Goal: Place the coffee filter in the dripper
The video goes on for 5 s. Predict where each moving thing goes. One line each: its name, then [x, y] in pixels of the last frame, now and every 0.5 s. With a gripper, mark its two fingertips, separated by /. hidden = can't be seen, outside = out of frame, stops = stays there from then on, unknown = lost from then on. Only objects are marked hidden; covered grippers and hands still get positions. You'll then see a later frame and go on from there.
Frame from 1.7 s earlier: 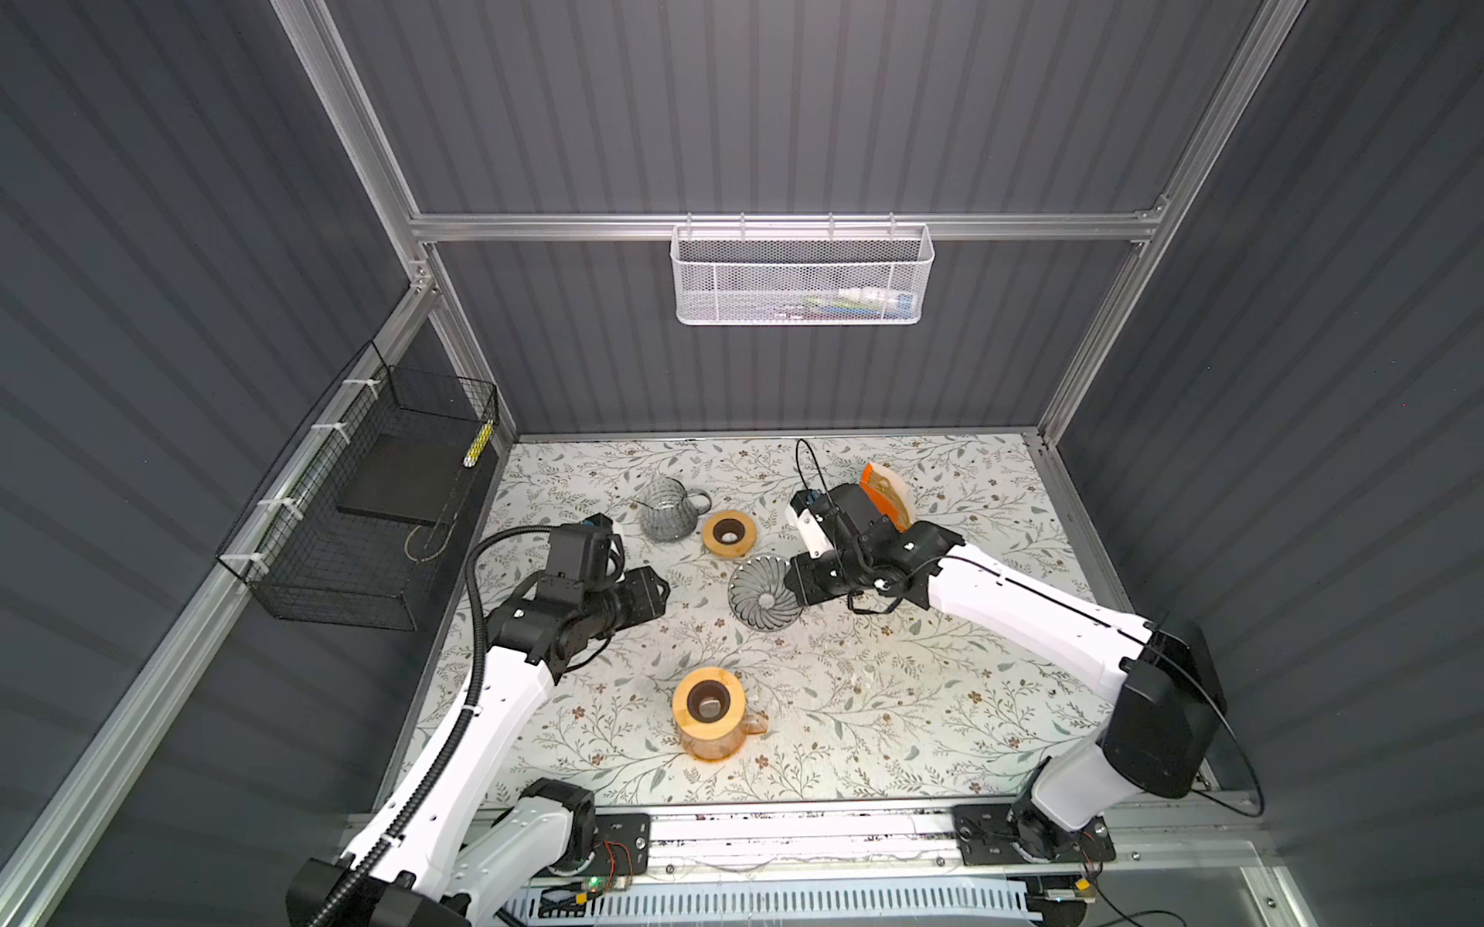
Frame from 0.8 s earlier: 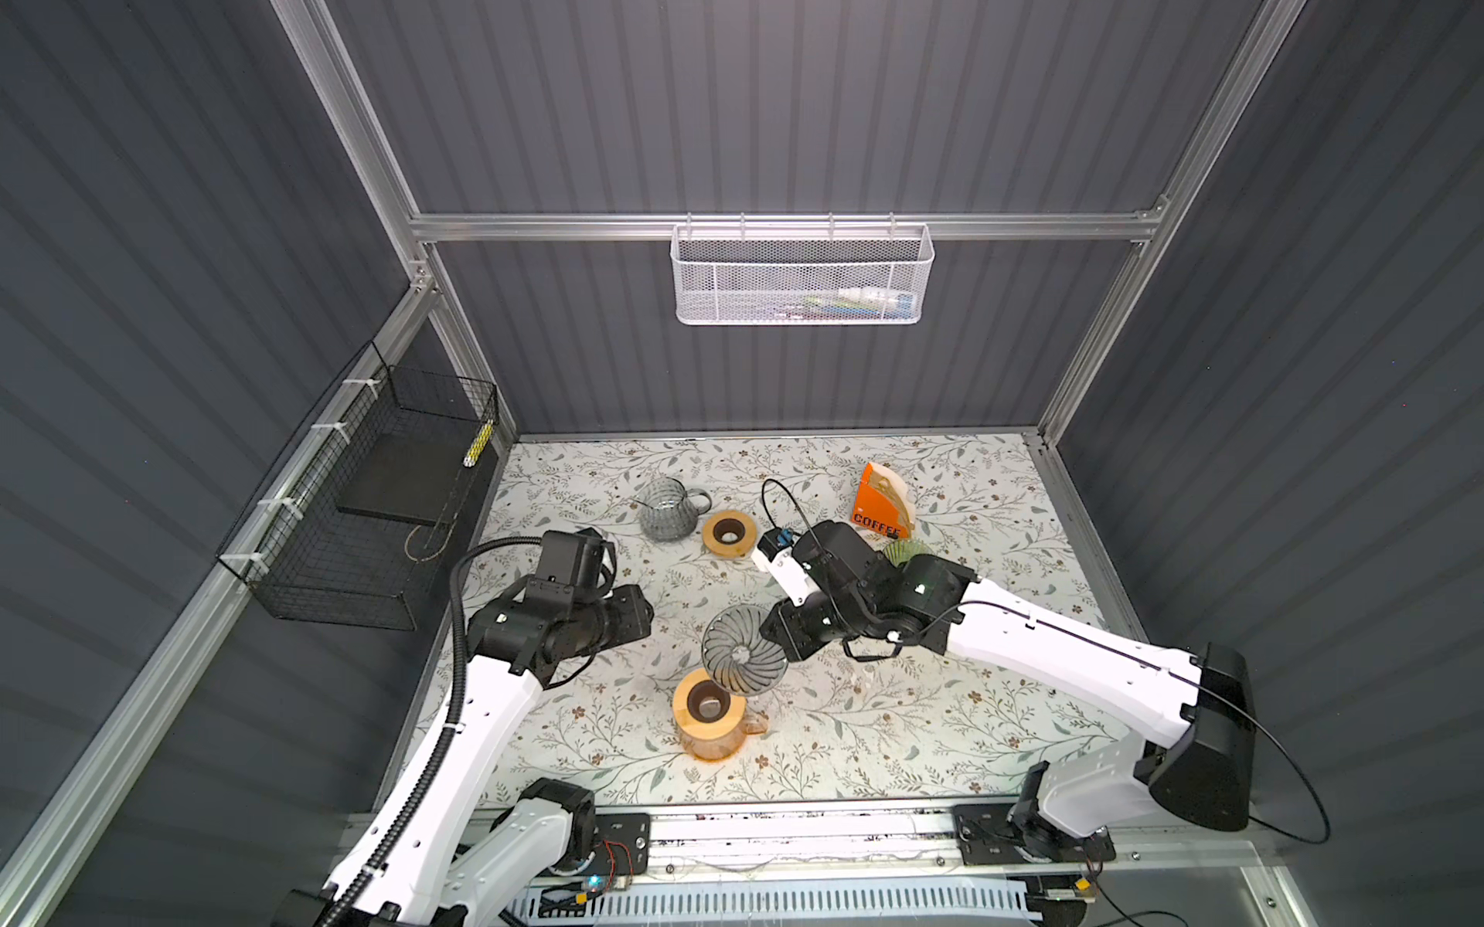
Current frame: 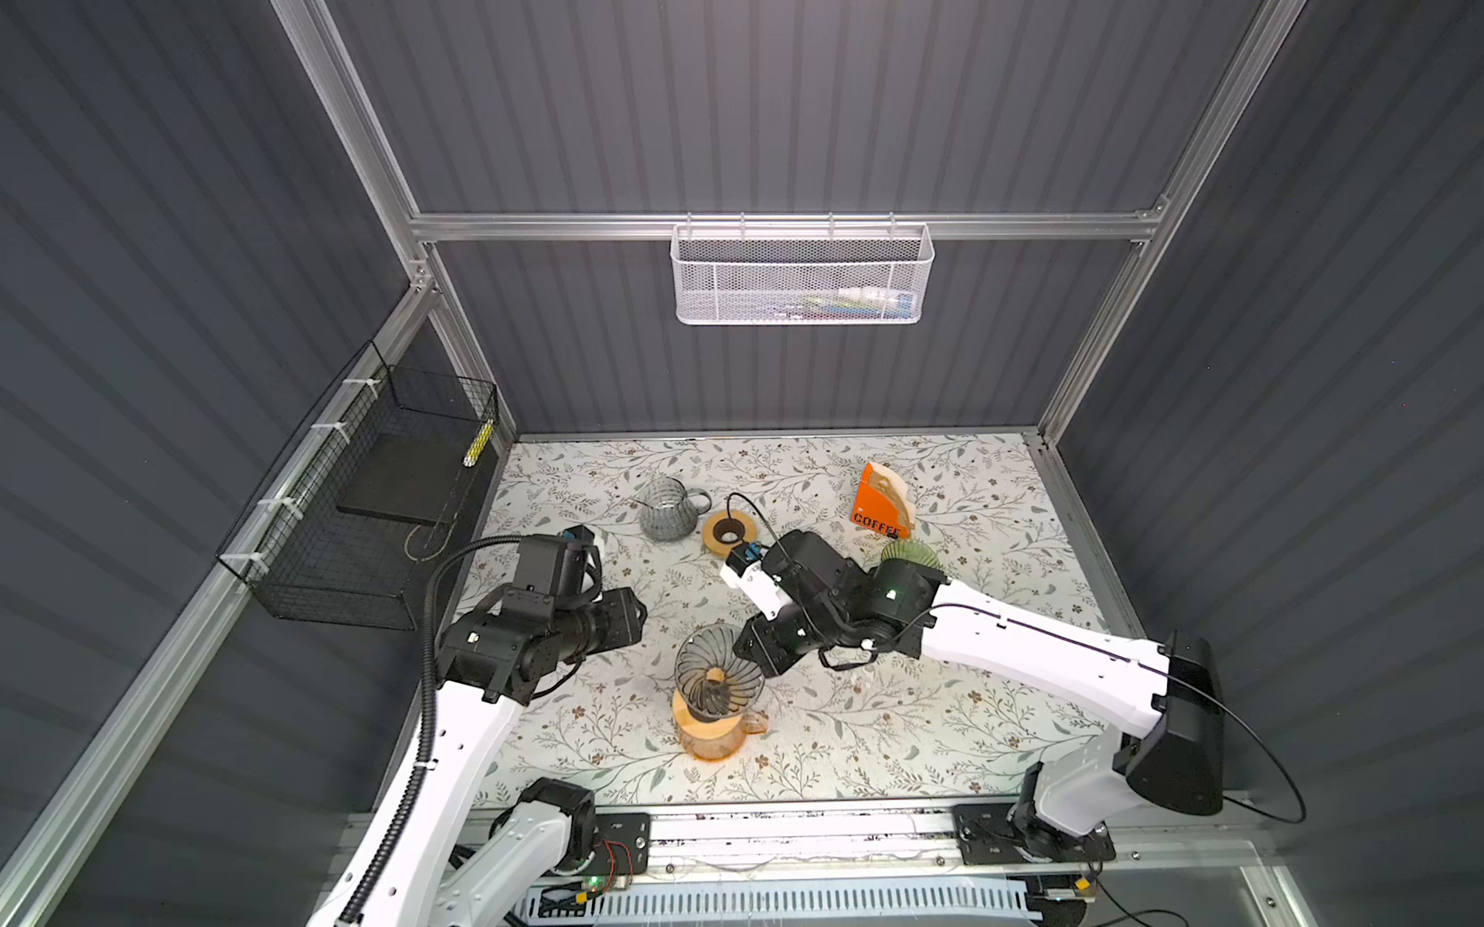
robot's left gripper: [614, 615]/[644, 608] [618, 629]/[647, 624] [625, 637]/[652, 633] [642, 655]/[664, 653] [656, 673]/[670, 672] [666, 680]/[669, 679] [668, 679]/[669, 679] [669, 678]/[670, 678] [670, 674]/[670, 674] [670, 673]/[671, 673] [676, 659]/[676, 659]

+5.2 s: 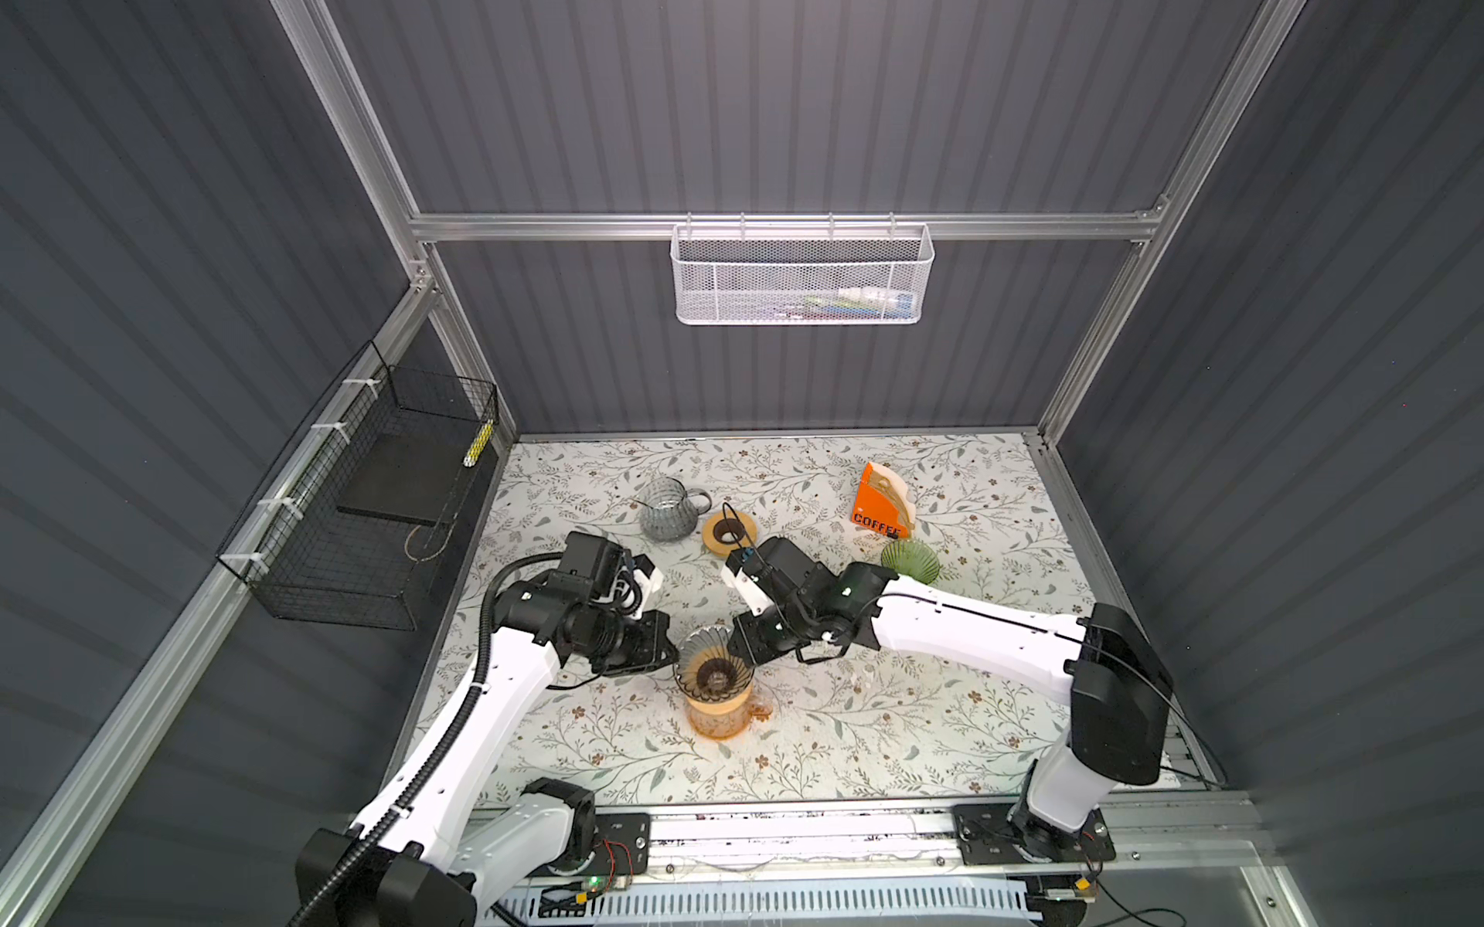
robot's left gripper: [677, 655]/[678, 655] [677, 653]/[678, 653] [677, 648]/[677, 648] [675, 646]/[676, 646] [675, 644]/[675, 644] [672, 643]/[677, 642] [669, 633]/[674, 632] [672, 600]/[677, 599] [680, 584]/[685, 583] [697, 553]/[702, 552] [710, 524]/[713, 523]
robot's right gripper: [732, 649]/[734, 648] [731, 647]/[734, 645] [731, 643]/[734, 642] [728, 640]/[733, 638] [726, 631]/[738, 626] [730, 619]/[744, 613] [739, 606]/[754, 600] [795, 572]/[811, 569] [849, 556]/[863, 555] [916, 528]/[926, 531] [933, 523]/[942, 526]

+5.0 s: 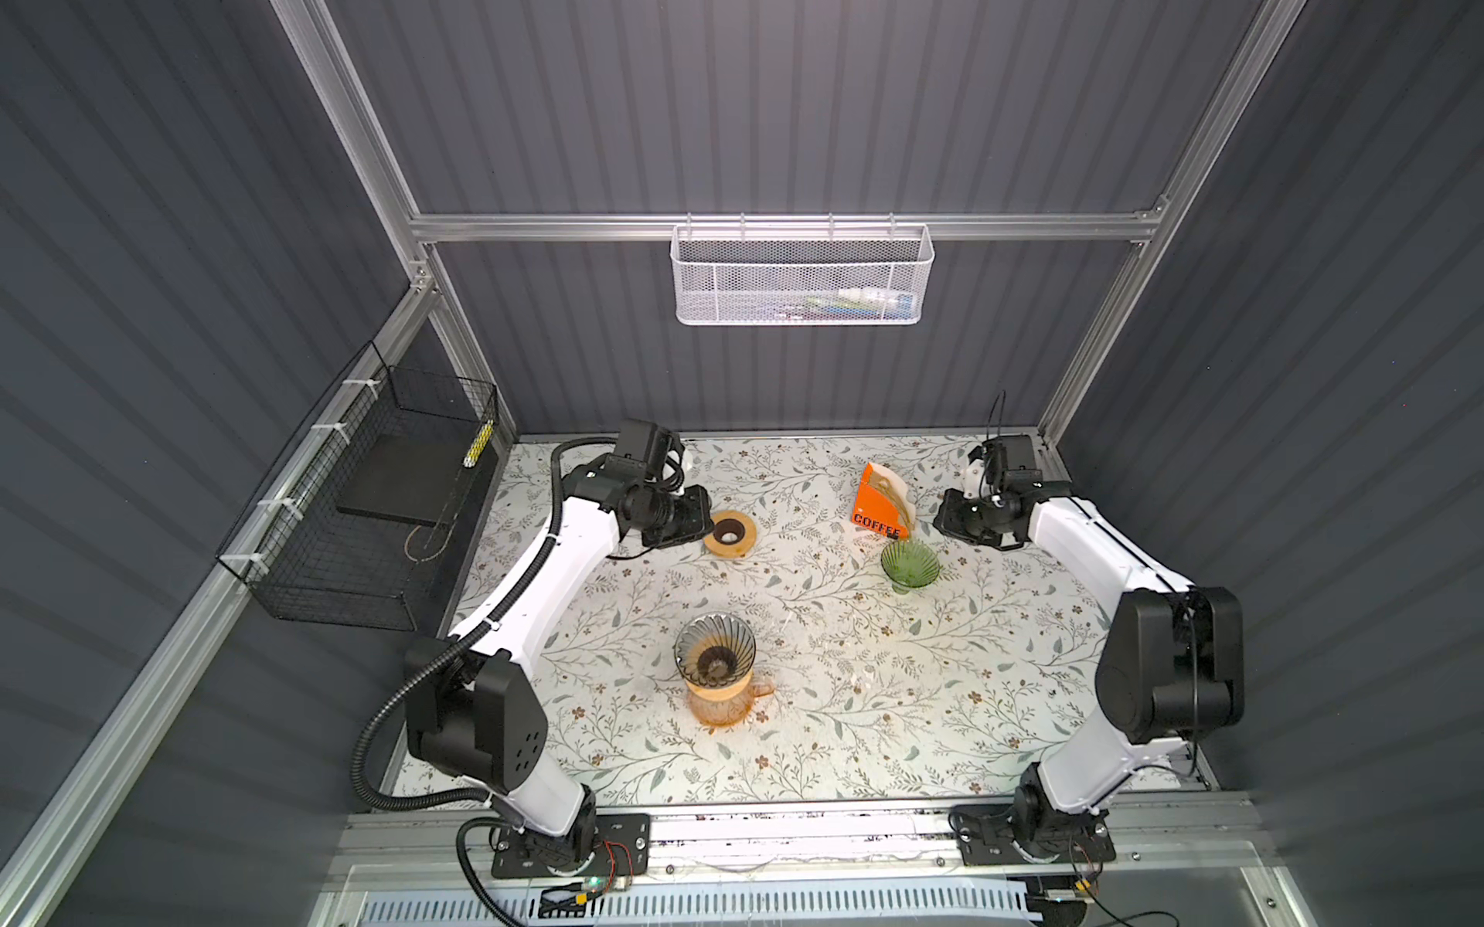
robot's left gripper: [710, 524]/[713, 523] [726, 490]/[729, 489] [728, 492]/[730, 491] [727, 498]/[730, 497] stops
robot's right gripper: [933, 523]/[942, 526] [923, 518]/[933, 521] [912, 519]/[925, 521] [905, 525]/[917, 527] [908, 525]/[919, 526] [907, 517]/[914, 518] [894, 519]/[900, 519] stops

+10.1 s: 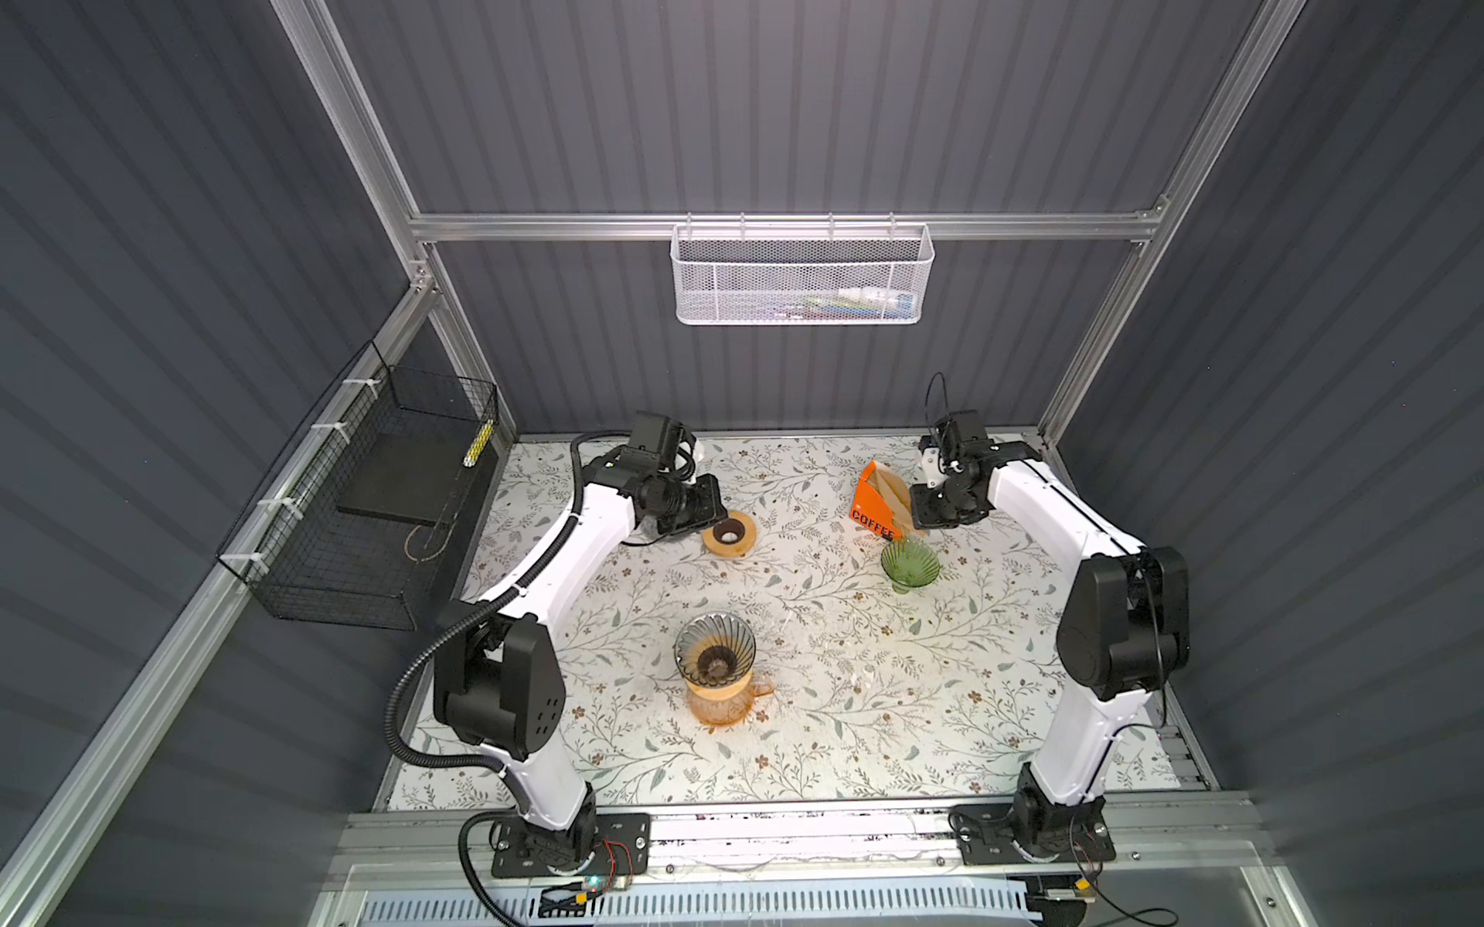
brown paper coffee filter: [895, 498] [897, 498] [907, 487] [871, 491] [825, 503] [770, 536] [725, 583] [700, 619] [701, 632] stops
robot's left gripper: [723, 512]/[727, 511] [722, 513]/[726, 512] [719, 510]/[723, 509] [700, 511]/[705, 510] [670, 549]/[677, 546] [648, 578]/[663, 574] [626, 594]/[653, 587] [619, 605]/[646, 599] [629, 603]/[655, 598] [645, 599]/[670, 595] [656, 609]/[679, 606]
robot's right gripper: [919, 521]/[920, 521] [919, 517]/[919, 517] [915, 514]/[916, 514] [886, 518]/[887, 518] [841, 538]/[841, 538] [789, 573]/[790, 572] [747, 619]/[747, 618] [728, 649]/[728, 649] [726, 669]/[726, 669] stops

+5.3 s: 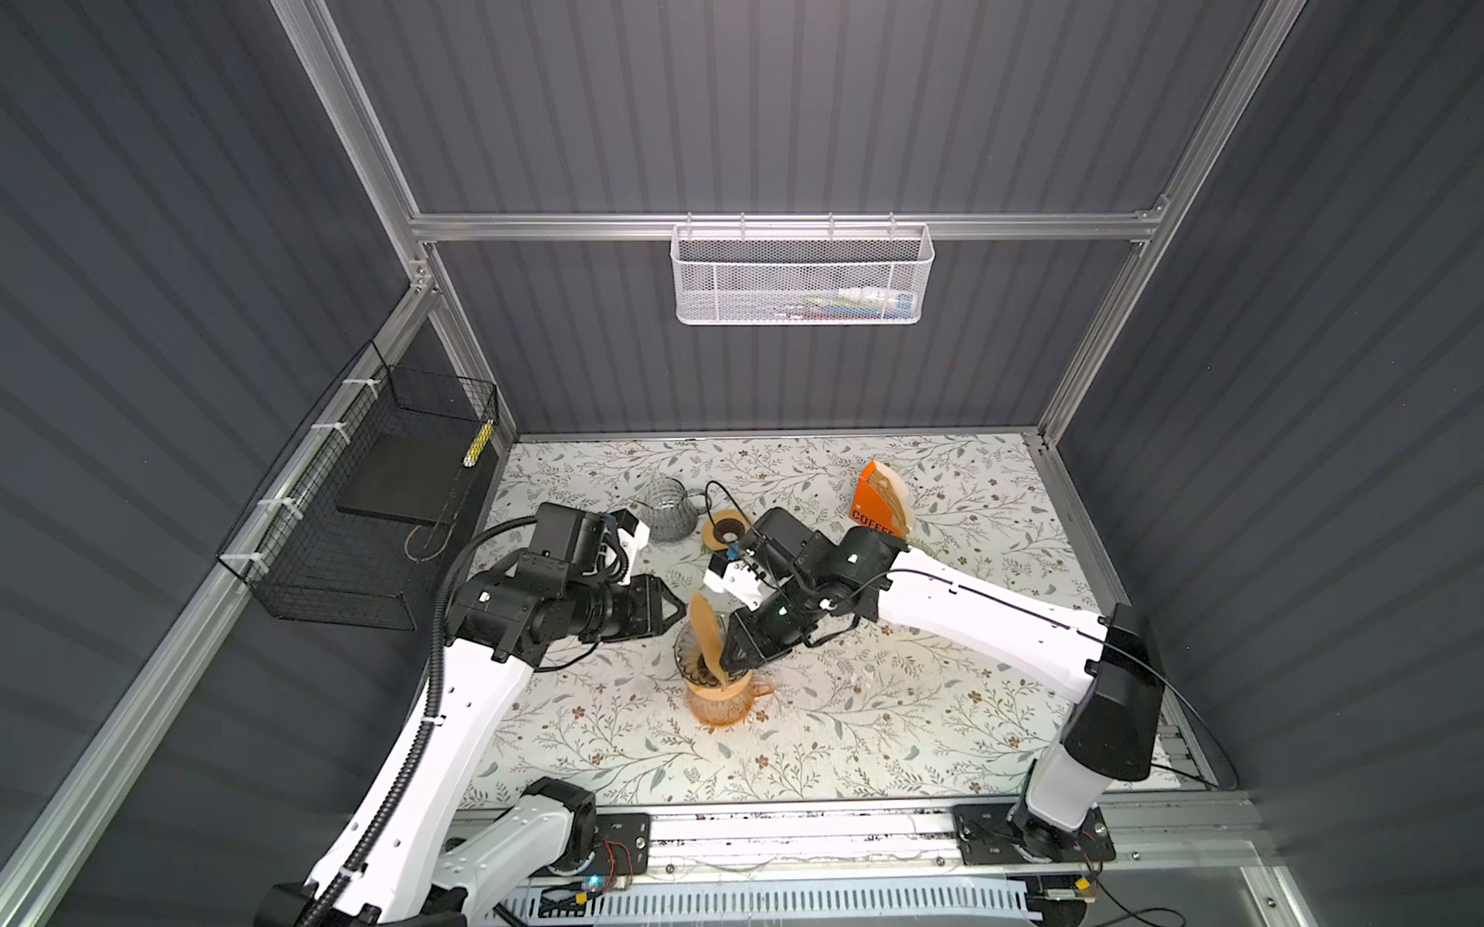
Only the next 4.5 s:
robot's left gripper: [662, 611]/[684, 608] [673, 610]/[692, 607] [690, 612]/[707, 609] [716, 626]/[731, 625] [711, 625]/[726, 624] [707, 634]/[722, 633] [703, 644]/[717, 643] [703, 644]/[716, 643] [703, 644]/[716, 644] [689, 637]/[702, 636]
robot's right gripper: [722, 668]/[728, 665] [727, 657]/[740, 652] [743, 628]/[752, 624] [742, 621]/[743, 621] [738, 625]/[739, 625] [736, 631]/[737, 631] stops

